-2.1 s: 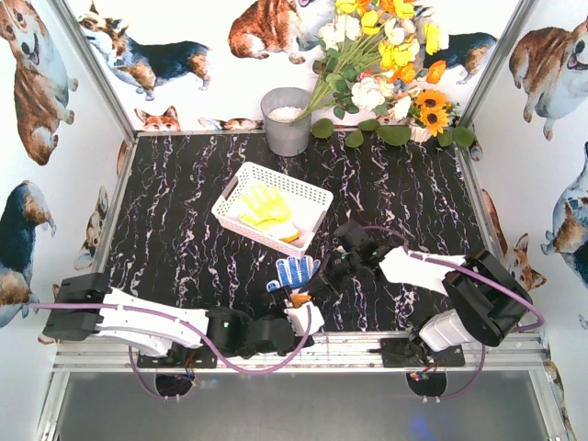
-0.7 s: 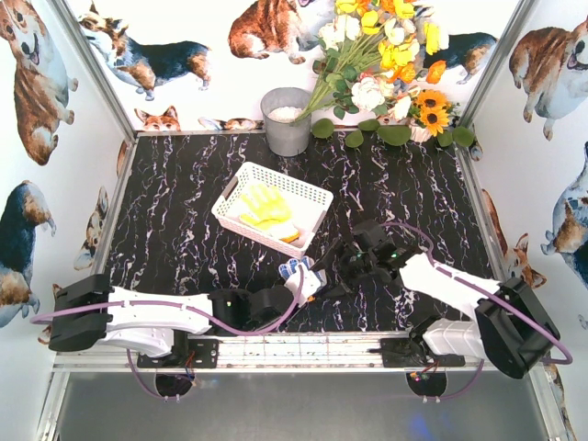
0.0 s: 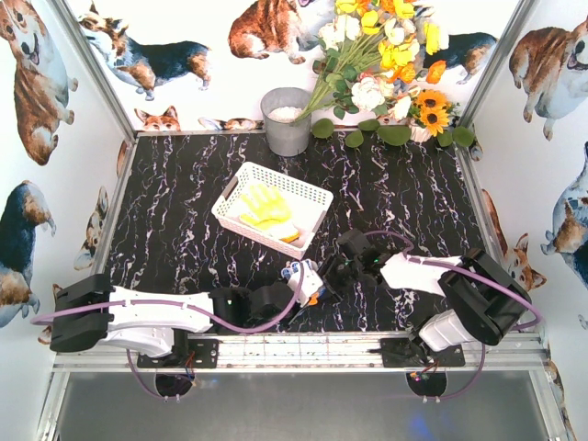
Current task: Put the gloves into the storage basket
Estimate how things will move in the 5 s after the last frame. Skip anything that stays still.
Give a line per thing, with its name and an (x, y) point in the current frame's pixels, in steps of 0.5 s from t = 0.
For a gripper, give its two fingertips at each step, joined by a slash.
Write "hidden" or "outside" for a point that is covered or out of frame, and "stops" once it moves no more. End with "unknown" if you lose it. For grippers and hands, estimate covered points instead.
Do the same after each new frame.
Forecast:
blue and white glove with yellow cuff: (303, 285) (304, 290) (309, 298) (313, 300) (315, 296) (310, 290) (310, 292) (318, 292) (326, 292) (331, 273) (308, 245)
robot's left gripper: (308, 304)/(309, 304) (305, 294)/(316, 309) (277, 255)/(301, 266) (271, 259)/(292, 267) (283, 242)/(297, 259) (291, 240)/(295, 260) (306, 257)/(303, 277) (304, 273)/(301, 281) (301, 269)/(302, 276) (272, 245)/(290, 255) (277, 243)/(284, 237)
robot's right gripper: (303, 290)/(311, 299) (307, 296)/(308, 296) (315, 299)/(316, 299) (315, 297)/(315, 297) (301, 283)/(301, 283) (298, 286)/(298, 286) (300, 293)/(301, 293) (307, 293)/(307, 292) (316, 292)/(316, 291) (323, 270)/(324, 270) (300, 225)/(301, 225)

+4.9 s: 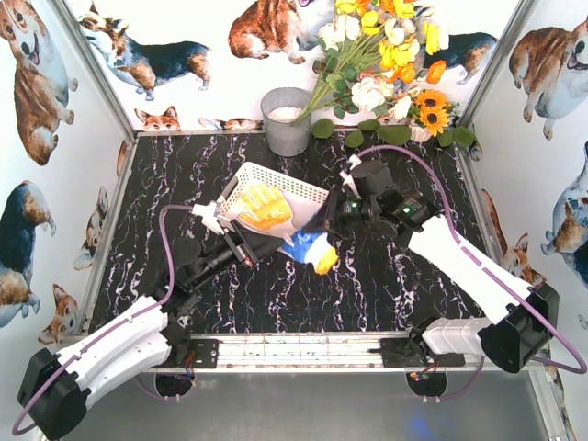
blue and white glove with yellow cuff: (310, 248) (294, 225) (292, 223) (290, 223) (281, 211) (269, 195) (260, 185) (263, 191) (258, 184) (256, 184) (258, 190)
robot's left gripper: (276, 243)/(285, 238) (287, 231)/(286, 226) (288, 217)/(287, 216) (284, 213)/(284, 213) (278, 204)/(278, 204) (261, 188)/(261, 188) (252, 177)/(252, 177) (253, 193)/(253, 193) (247, 180)/(247, 180) (246, 181)/(246, 181) (252, 196)/(252, 196)
robot's right gripper: (303, 231)/(304, 231) (291, 206)/(291, 207) (287, 204)/(287, 205) (289, 207)/(289, 208) (288, 200)/(288, 200) (267, 185)/(268, 185) (256, 173)/(257, 174) (258, 187)/(259, 187) (253, 176)/(253, 176) (251, 177)/(251, 178) (257, 192)/(257, 192)

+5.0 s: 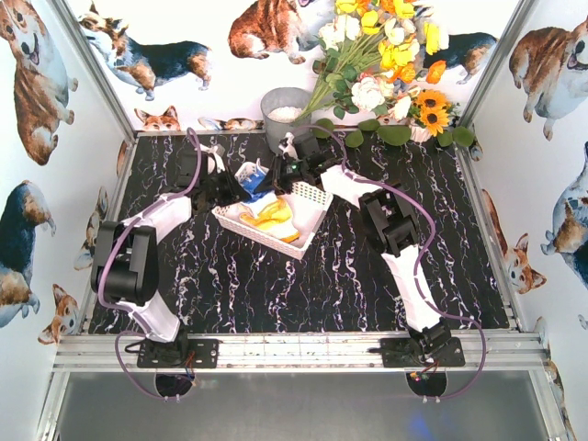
blue and white glove with yellow cuff: (258, 190) (265, 200) (268, 206) (268, 210) (268, 213) stops
robot's left gripper: (251, 195)/(251, 195) (261, 206)/(261, 206) (257, 212)/(264, 210) (245, 198)/(257, 195) (244, 192)/(256, 191) (267, 218)/(271, 217) (265, 219)/(270, 218) (268, 192)/(274, 191) (271, 208)/(278, 206) (258, 187)/(277, 186) (147, 198)/(174, 183)
robot's right gripper: (256, 191)/(256, 191) (265, 200)/(265, 201) (268, 205)/(269, 205) (270, 208)/(271, 208) (271, 213)/(271, 214) (272, 215)/(274, 215) (272, 205)/(279, 206) (278, 210)/(284, 210) (282, 232)/(288, 232) (286, 223)/(295, 224) (364, 200)/(390, 205)

